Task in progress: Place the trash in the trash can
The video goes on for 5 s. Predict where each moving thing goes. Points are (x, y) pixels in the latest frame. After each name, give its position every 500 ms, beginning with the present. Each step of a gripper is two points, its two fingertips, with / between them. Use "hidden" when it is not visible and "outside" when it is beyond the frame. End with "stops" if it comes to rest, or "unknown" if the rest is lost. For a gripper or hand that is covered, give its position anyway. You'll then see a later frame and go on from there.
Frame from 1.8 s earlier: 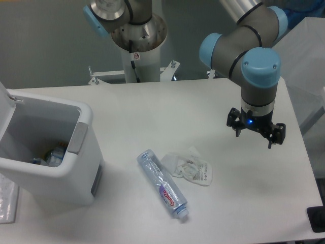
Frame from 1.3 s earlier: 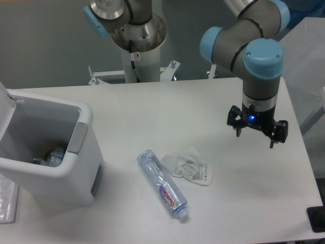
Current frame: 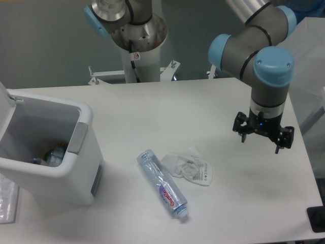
crumpled white plastic wrapper: (188, 167) (188, 167) (188, 167) (188, 167) (188, 168) (189, 170) (190, 171) (199, 173) (209, 175) (197, 173) (143, 163)
gripper: (277, 151)/(246, 141) (253, 164)/(222, 156) (230, 171)/(201, 163) (201, 165)/(175, 155) (194, 162)/(171, 149) (194, 167)/(175, 155) (186, 162)/(186, 162) (188, 162)/(188, 162) (201, 157)/(201, 157) (205, 165)/(205, 165) (145, 150)/(145, 150)

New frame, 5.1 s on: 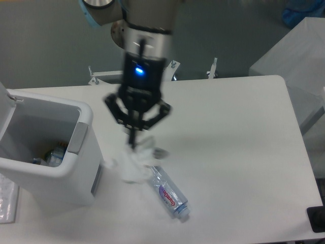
crumpled white plastic wrapper: (137, 162) (62, 134) (36, 130) (51, 142) (57, 148) stops
gripper: (135, 147)/(135, 147) (60, 116)/(60, 116) (35, 114)/(33, 113) (49, 115)/(13, 96) (89, 130)/(50, 115) (175, 175)/(138, 171) (192, 185)/(161, 188) (192, 188)/(163, 194) (190, 192)/(162, 201) (192, 197)/(164, 207) (189, 198)/(163, 207)

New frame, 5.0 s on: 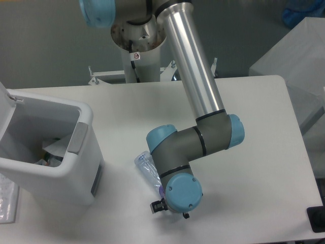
clear plastic water bottle: (162, 185) (163, 186) (164, 190) (160, 206) (139, 210) (76, 181) (22, 145) (28, 147) (39, 152) (55, 160) (55, 161)
gripper: (189, 198)/(163, 207) (180, 200)/(164, 205) (179, 200)/(165, 205) (175, 212)/(157, 214) (154, 227)/(131, 227) (95, 202)/(66, 197) (17, 146)/outside (21, 158)/outside (38, 160)/(1, 141) (51, 160)/(9, 140) (165, 175)/(122, 163)

